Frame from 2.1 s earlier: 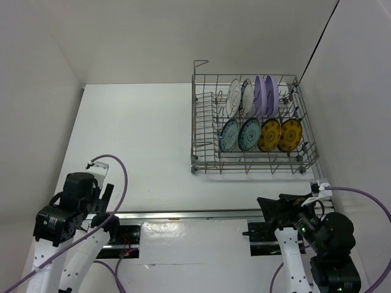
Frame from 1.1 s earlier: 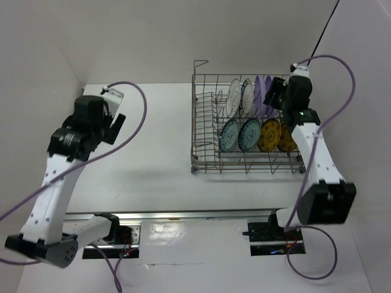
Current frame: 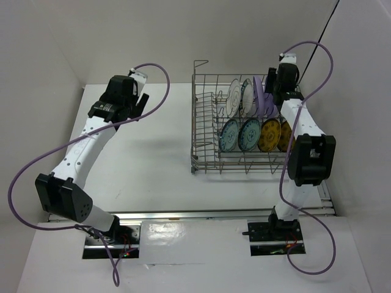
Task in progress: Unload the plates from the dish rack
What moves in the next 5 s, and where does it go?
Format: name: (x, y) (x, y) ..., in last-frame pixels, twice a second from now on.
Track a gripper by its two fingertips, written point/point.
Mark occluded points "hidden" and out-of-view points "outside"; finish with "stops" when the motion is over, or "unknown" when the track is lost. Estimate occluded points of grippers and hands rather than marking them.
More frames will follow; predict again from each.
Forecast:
purple plate: (271, 96) (269, 96) hidden (218, 60) (190, 81) (173, 90) (157, 99) (149, 98) (156, 114) stops
robot's left gripper: (113, 101)/(133, 110) (110, 103)/(131, 112) (119, 107)/(140, 115) (142, 98)/(161, 104) (148, 98)/(165, 103) (155, 109)/(156, 109) (138, 105)/(139, 105) (135, 112)/(136, 111) (141, 121)/(142, 121) (139, 125)/(147, 119) (133, 126)/(146, 118)
robot's right gripper: (271, 85)/(284, 87) (278, 89)/(281, 89) (294, 54)/(298, 54) (235, 52)/(238, 52) (187, 92)/(188, 92) (182, 98)/(183, 98) (178, 89)/(186, 86) (237, 64)/(253, 66) (255, 83)/(267, 85) (255, 91)/(265, 92) (257, 96)/(267, 97)

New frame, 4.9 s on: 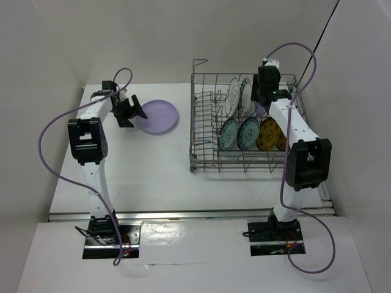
purple plate: (259, 96) (258, 96) hidden (238, 38) (193, 76) (170, 96) (156, 91) (151, 96) (154, 107) (158, 116) (158, 116)
robot's left gripper: (134, 126)/(147, 118) (132, 113)/(147, 108) (135, 112)/(151, 108) (143, 97)/(158, 98) (146, 95)/(159, 100) (154, 105)/(155, 106) (148, 105)/(150, 104) (137, 105)/(138, 105) (142, 116)/(143, 115) (136, 124)/(148, 121) (134, 123)/(148, 123)
robot's right gripper: (257, 95)/(267, 96) (263, 101)/(267, 101) (269, 89)/(272, 89) (273, 44)/(278, 45) (195, 89)/(196, 89) (178, 102)/(179, 101) (173, 103)/(179, 100) (199, 81)/(211, 79) (203, 81)/(217, 79) (205, 81)/(219, 79) (222, 76)/(237, 77)

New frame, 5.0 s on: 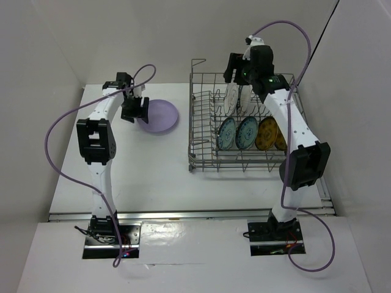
white plate with green lettered rim: (244, 96) (244, 95) (248, 89) (251, 64) (184, 72) (165, 97) (159, 101) (119, 102) (117, 118) stops
robot's left gripper: (134, 122)/(147, 122) (131, 113)/(145, 113) (130, 110)/(144, 110) (132, 104)/(148, 104) (139, 85)/(153, 91) (138, 98)/(152, 101) (145, 102)/(145, 102) (105, 105)/(105, 105) (108, 124)/(108, 124) (105, 127)/(108, 123) (100, 131)/(108, 124)
robot's right gripper: (225, 75)/(241, 76) (241, 91)/(253, 92) (250, 96)/(251, 96) (265, 63)/(267, 63) (192, 72)/(193, 71) (172, 96)/(173, 96) (167, 99)/(169, 99) (183, 78)/(192, 77) (214, 77)/(228, 79) (225, 84)/(241, 86) (234, 94)/(236, 94)

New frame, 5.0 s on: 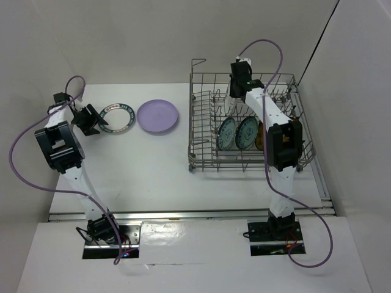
white plate with thin dark rim and centre motif: (231, 96) (226, 85) (199, 54) (162, 102) (148, 102) (123, 94) (117, 107) (114, 111) (116, 115) stops
robot's left gripper: (99, 132)/(107, 124) (95, 123)/(104, 115) (129, 90)/(139, 91) (138, 98)/(146, 99) (144, 101)/(144, 101) (116, 95)/(116, 95) (106, 110)/(106, 110) (104, 112)/(104, 112) (99, 127)/(108, 121) (98, 128)/(109, 123) (88, 109)/(100, 105)
robot's right gripper: (235, 94)/(237, 94) (241, 78)/(243, 78) (209, 52)/(210, 51) (165, 101)/(166, 101) (162, 99)/(163, 99) (168, 88)/(175, 86) (184, 72)/(196, 68) (185, 78)/(197, 74) (184, 79)/(196, 74) (194, 78)/(207, 76) (226, 113)/(242, 115)

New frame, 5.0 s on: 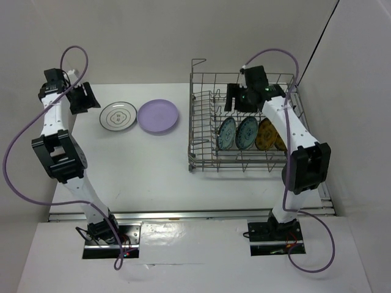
blue patterned plate: (226, 134) (226, 133) (232, 106) (194, 96) (161, 111) (152, 114) (139, 122) (143, 152) (148, 155) (149, 158) (150, 158)
robot's left gripper: (88, 111)/(100, 106) (94, 110)/(106, 106) (104, 103)/(119, 101) (123, 96)/(134, 98) (137, 107)/(147, 110) (146, 116)/(146, 116) (128, 118)/(129, 118) (134, 152)/(135, 152) (138, 156)/(140, 157) (134, 157)/(141, 159) (133, 150)/(141, 152)
robot's right gripper: (226, 110)/(242, 111) (230, 135)/(233, 136) (238, 113)/(240, 113) (209, 89)/(210, 89) (165, 115)/(166, 114) (161, 114)/(162, 114) (162, 102)/(169, 99) (215, 87)/(231, 87) (237, 114)/(255, 115) (241, 120)/(260, 121) (248, 128)/(256, 129)

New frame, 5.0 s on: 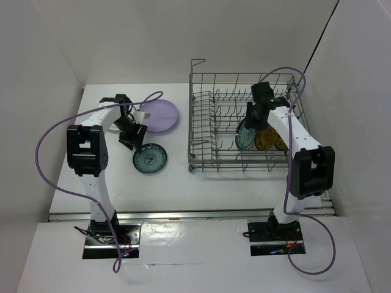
blue patterned plate: (246, 133) (252, 107) (215, 79) (165, 110) (167, 108) (167, 110) (160, 119) (148, 134) (143, 148) (146, 158) (148, 160)
robot's left gripper: (133, 150)/(141, 152) (134, 123)/(143, 125) (144, 100)/(153, 104) (151, 107)/(161, 110) (148, 107)/(159, 110) (144, 106)/(156, 110) (149, 117)/(149, 117) (136, 134)/(136, 134) (132, 153)/(132, 153) (136, 158)/(138, 157) (132, 159)/(140, 160)
robot's right gripper: (248, 128)/(256, 129) (258, 118)/(259, 118) (222, 72)/(223, 72) (174, 105)/(175, 104) (176, 104)/(177, 103) (175, 104)/(176, 104) (168, 111)/(169, 110) (161, 115)/(166, 113) (174, 99)/(184, 95) (190, 81)/(203, 76) (196, 84)/(211, 80)

